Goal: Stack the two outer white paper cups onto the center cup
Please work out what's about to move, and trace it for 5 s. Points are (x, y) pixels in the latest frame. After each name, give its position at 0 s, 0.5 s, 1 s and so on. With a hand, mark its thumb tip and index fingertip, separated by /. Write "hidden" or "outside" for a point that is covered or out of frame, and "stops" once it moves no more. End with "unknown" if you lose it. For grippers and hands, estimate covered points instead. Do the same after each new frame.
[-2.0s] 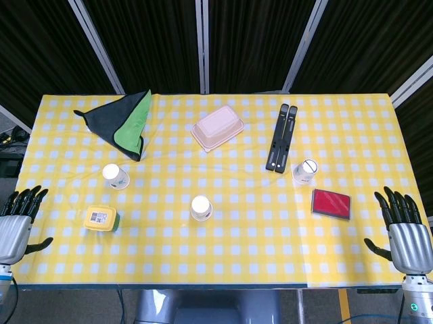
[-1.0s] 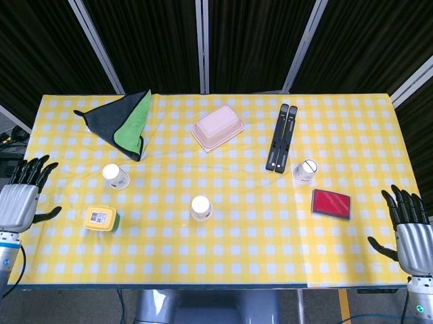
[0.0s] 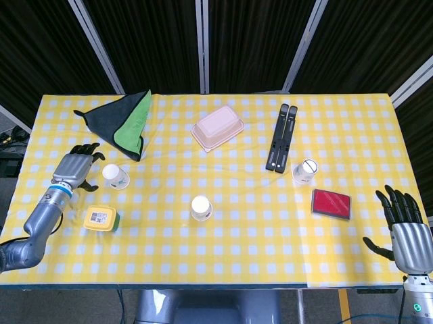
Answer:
white paper cup: (116, 176) (117, 176) (120, 175) (155, 177) (187, 195) (196, 204) (200, 205) stops
left robot hand: (98, 187)/(104, 159) (110, 180)/(116, 161) (114, 180)/(120, 161) (145, 184)/(154, 163) (176, 200)/(189, 182) (186, 208)/(199, 190) (191, 209)/(206, 187) (173, 209)/(190, 168) (107, 212)/(108, 168) (64, 221)/(55, 177) (64, 221)/(55, 177)
right robot hand: (363, 238)/(376, 191) (364, 237)/(378, 190) (363, 238)/(378, 191) (363, 238)/(379, 190) (367, 236)/(386, 189) (369, 236)/(390, 188) (371, 236)/(392, 188) (371, 235)/(391, 187) (355, 223)/(367, 179) (325, 194)/(323, 157) (314, 181)/(311, 146)

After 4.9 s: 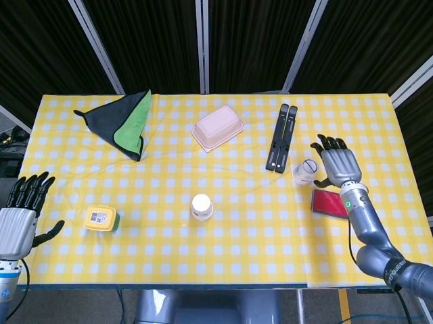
white paper cup with black line: (304, 171) (304, 171) (304, 171) (297, 169) (265, 173) (217, 195) (204, 202) (208, 203) (208, 203) (204, 203) (201, 205)
right robot hand: (314, 182)/(311, 145) (315, 181)/(311, 151) (314, 178)/(311, 155) (305, 175)/(303, 155) (274, 180)/(269, 160) (228, 202)/(218, 182) (214, 209)/(204, 188) (219, 210)/(208, 190) (218, 209)/(208, 190) (214, 208)/(203, 188) (223, 209)/(207, 179)

